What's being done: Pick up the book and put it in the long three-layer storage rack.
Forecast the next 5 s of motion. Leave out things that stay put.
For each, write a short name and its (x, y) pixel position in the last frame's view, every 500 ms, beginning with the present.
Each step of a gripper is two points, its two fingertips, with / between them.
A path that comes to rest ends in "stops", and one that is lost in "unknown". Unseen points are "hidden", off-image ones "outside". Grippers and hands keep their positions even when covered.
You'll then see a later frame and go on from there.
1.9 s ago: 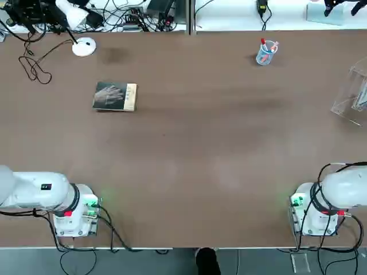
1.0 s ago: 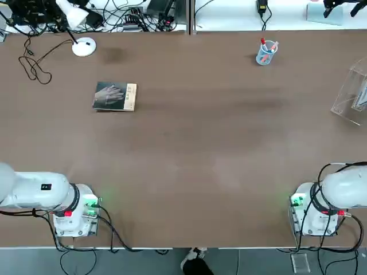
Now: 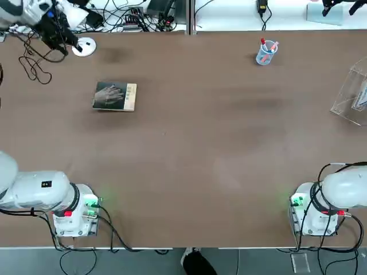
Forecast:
left gripper: (66, 54)/(81, 51) (71, 67)/(83, 63) (76, 73)/(86, 70) (81, 79)/(89, 76) (83, 85)/(90, 82) (85, 89)/(92, 86) (88, 90)/(94, 87) (90, 90)/(95, 86) (93, 90)/(98, 86) (96, 91)/(100, 87) (97, 92)/(102, 88)
right gripper: (324, 16)/(351, 15) (324, 15)/(351, 14) (324, 14)/(351, 14) (324, 14)/(351, 13) (324, 13)/(351, 12) (323, 13)/(350, 12) (323, 13)/(350, 11) (323, 12)/(350, 11) (320, 10)/(348, 9) stops

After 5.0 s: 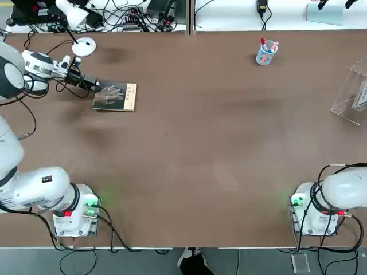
right gripper: (320, 9)/(347, 8) (320, 9)/(347, 8) (320, 10)/(347, 8) (320, 10)/(347, 9) (320, 13)/(347, 12) (319, 17)/(346, 16) (318, 18)/(346, 16) stops

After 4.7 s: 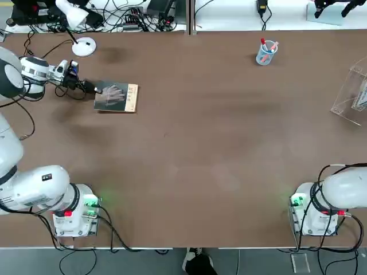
dark paperback book with a hand on its cover: (116, 97) (115, 90) (116, 83) (120, 73) (131, 65) (140, 60) (164, 53) (185, 55) (201, 54) (210, 47) (221, 36)
left gripper: (100, 95)/(102, 92) (99, 87)/(101, 84) (99, 78)/(101, 76) (104, 66)/(106, 64) (114, 58)/(116, 55) (123, 52)/(125, 49) (145, 45)/(147, 42) (166, 45)/(169, 42) (182, 45)/(185, 41) (190, 40)/(192, 36) (200, 31)/(201, 27)
right gripper: (317, 18)/(343, 17) (317, 19)/(343, 18) (316, 20)/(343, 18) (315, 20)/(342, 19) (314, 22)/(341, 21) (314, 22)/(340, 22) (311, 23)/(337, 23) (308, 24)/(335, 25) (305, 28)/(331, 29) (303, 30)/(327, 33) (302, 30)/(325, 36)

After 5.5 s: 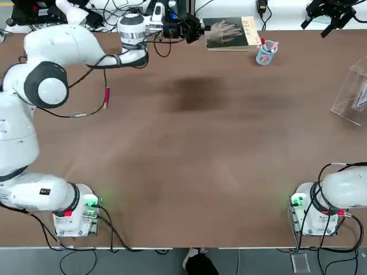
dark paperback book with a hand on its cover: (232, 34) (238, 36) (243, 38) (246, 40) (248, 41) (248, 41) (248, 43) stops
left gripper: (209, 32)/(210, 28) (215, 34)/(217, 30) (220, 36)/(221, 32) (223, 38)/(224, 34) (226, 40)/(227, 36) (226, 40)/(227, 36) (226, 41)/(227, 37) stops
right gripper: (303, 29)/(322, 37) (299, 27)/(315, 39) (298, 28)/(311, 42) (298, 29)/(308, 44) (297, 30)/(305, 46) (295, 31)/(299, 48) (289, 32)/(290, 50) (283, 34)/(282, 52) (278, 36)/(278, 53) (274, 36)/(274, 54) (270, 37)/(272, 56)

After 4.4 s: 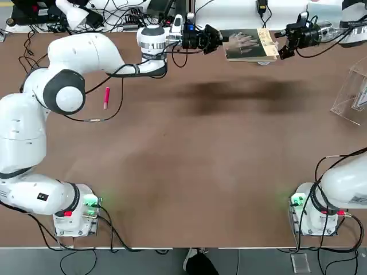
dark paperback book with a hand on its cover: (249, 45) (249, 45) (249, 45) (249, 44) (249, 44) (252, 43) (265, 43) (282, 44) (302, 45) (318, 49) (334, 53)
left gripper: (228, 43)/(229, 40) (228, 43)/(229, 39) (228, 42)/(229, 39) (228, 42)/(228, 39) (228, 42)/(228, 39) (228, 43)/(229, 36) (225, 44)/(227, 31) (217, 42)/(223, 29) (205, 38)/(214, 29) (194, 35)/(206, 27) (171, 29)/(183, 25)
right gripper: (275, 36)/(275, 54) (271, 37)/(272, 56) (267, 38)/(270, 57) (263, 43)/(266, 54) (261, 46)/(264, 52) (264, 46)/(267, 51) (277, 43)/(279, 48) (294, 42)/(296, 47) (315, 40)/(318, 44) (330, 43)/(333, 46) (347, 46)/(350, 50)

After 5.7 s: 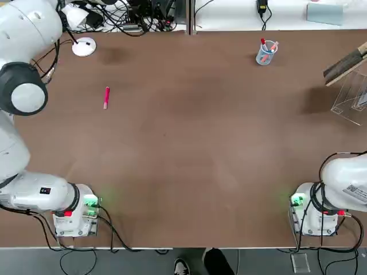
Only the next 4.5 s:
dark paperback book with a hand on its cover: (352, 62) (357, 65) (363, 68) (366, 70) (366, 72) stops
left gripper: (147, 30)/(162, 27) (136, 33)/(153, 31) (125, 36)/(144, 34) (113, 38)/(133, 37) (94, 40)/(116, 39) (76, 42)/(98, 40) (58, 36)/(82, 35) (47, 34)/(72, 34) stops

